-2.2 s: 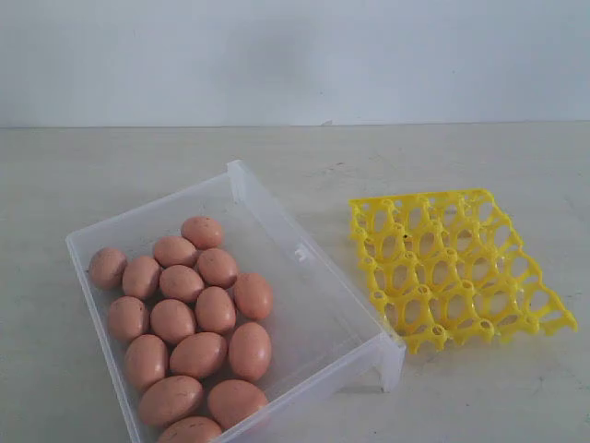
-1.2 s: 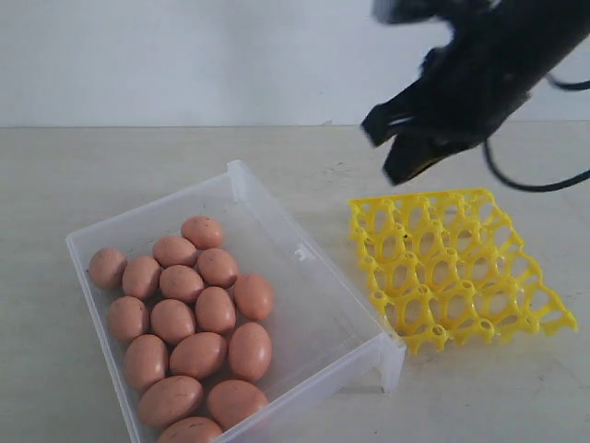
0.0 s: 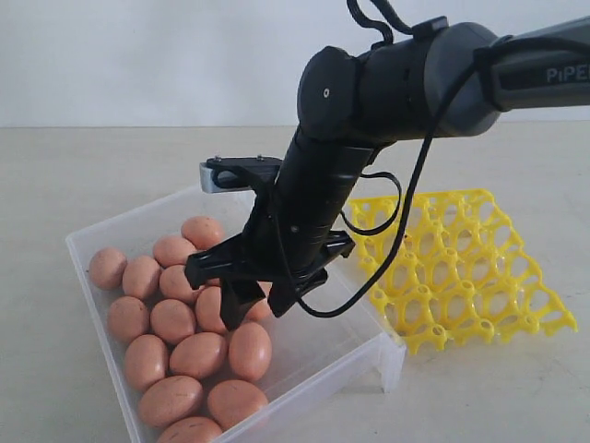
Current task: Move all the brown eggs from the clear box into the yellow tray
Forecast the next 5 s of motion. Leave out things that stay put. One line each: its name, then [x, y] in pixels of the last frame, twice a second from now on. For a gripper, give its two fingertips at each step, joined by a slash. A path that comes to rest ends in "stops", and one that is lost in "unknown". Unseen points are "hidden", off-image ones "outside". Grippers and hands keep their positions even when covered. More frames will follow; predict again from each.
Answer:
brown egg: [250, 351] [251, 352] [250, 353] [237, 297] hidden hidden hidden [360, 170] [366, 191] [373, 206] [377, 210]
robot's right gripper: [226, 322]/[269, 309] [218, 321]/[265, 319] [225, 358]/[265, 359] [219, 333]/[258, 332] [251, 157]/[293, 143] [436, 103]/[475, 100] [374, 88]/[387, 67] [349, 175]/[358, 163] [352, 208]/[358, 194] [363, 218]/[371, 200] [362, 217]/[373, 195]

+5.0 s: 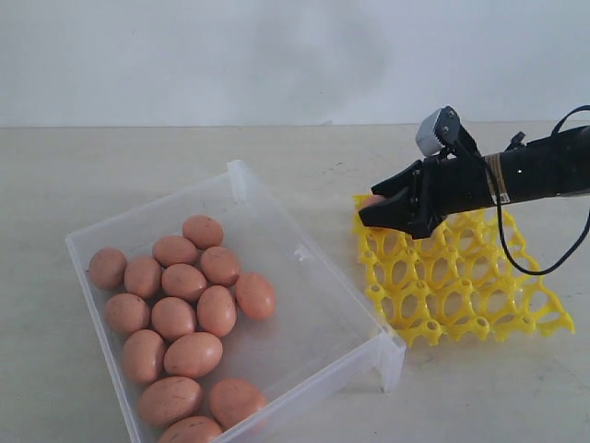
brown egg: [255, 295] [255, 295] [255, 295] [255, 295] [255, 295] [255, 295] [256, 295] [250, 255] [294, 206] [374, 173] [408, 177]
robot's right gripper: [362, 217]/[373, 195] [341, 134]/[349, 125] [201, 167]/[201, 167] [271, 198]/[272, 197] [269, 256]/[284, 248] [234, 275]/[267, 262] [236, 298]/[267, 286] [238, 303]/[268, 290] [309, 133]/[348, 125] [416, 144]/[447, 144] [412, 167]/[435, 164]

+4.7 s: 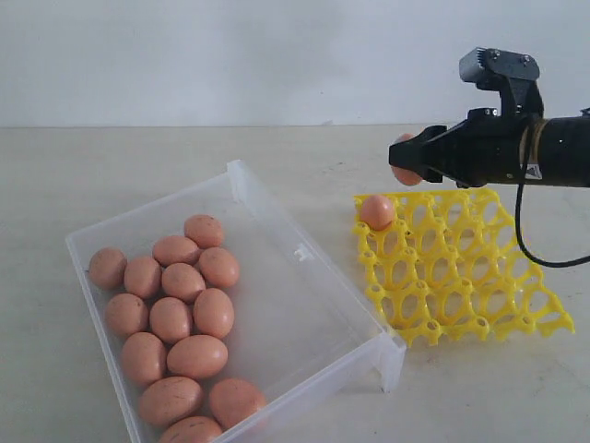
brown egg: [407, 160] [410, 188] [415, 186] [418, 182] [417, 184] [415, 193] [417, 206] stops
robot's right gripper: [394, 154]/[420, 153] [397, 188]/[418, 181] [402, 186]/[423, 178] [404, 181]/[426, 174] [403, 183]/[425, 176] [401, 189]/[423, 181] [398, 191]/[427, 181] [411, 59]/[412, 59] [136, 230]/[137, 230] [276, 69]/[277, 69] outside

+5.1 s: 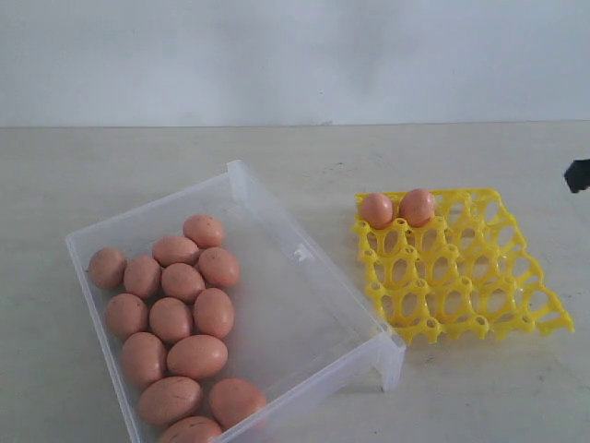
brown egg: [197, 357] [197, 357] [197, 357] [197, 357] [197, 357] [198, 356] [201, 352] [203, 350] [196, 272] [337, 192] [466, 146]
brown egg: [213, 313] [213, 313] [213, 313] [213, 313] hidden [213, 313] hidden hidden [206, 337] [206, 342] [196, 355]
robot's right gripper: outside [344, 275]/[345, 275] [254, 359]/[267, 306] [211, 300]/[232, 256] [188, 327]/[204, 286] [211, 345]/[214, 302] [182, 358]/[183, 312] [188, 371]/[193, 329] [150, 278]/[181, 250] [300, 167]/[331, 160] [568, 100]/outside

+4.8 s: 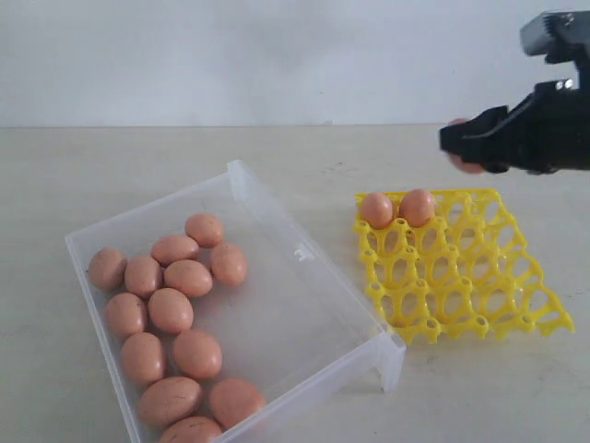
brown egg: [466, 146] hidden hidden [453, 57] [453, 161] [448, 193] [453, 204] [454, 203] [454, 203] [454, 203] hidden
robot's right gripper: [448, 135]/[480, 127] outside outside [461, 30]/[470, 48] [425, 167]/[440, 168] [437, 186]/[456, 184] [433, 192]/[456, 190] [447, 110]/[451, 110] [176, 271]/[176, 270] [205, 191]/[205, 190] [457, 320]/[458, 320]

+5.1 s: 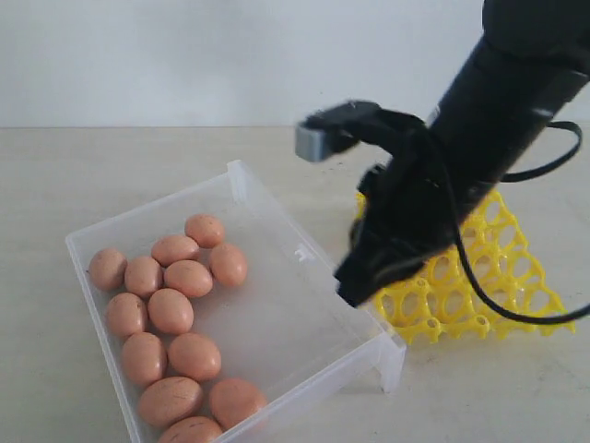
brown egg: [194, 356] [194, 356] [194, 358] [195, 348] [198, 346] [186, 327] hidden [520, 118] [506, 81] [497, 59] hidden
robot's right gripper: [363, 298]/[363, 298] [208, 362]/[231, 326] [179, 342]/[203, 310] [173, 362]/[196, 328] [179, 358]/[199, 326] [161, 328]/[190, 301] [199, 219]/[236, 207] [508, 102]/[546, 106] [469, 123]/[502, 121] outside outside

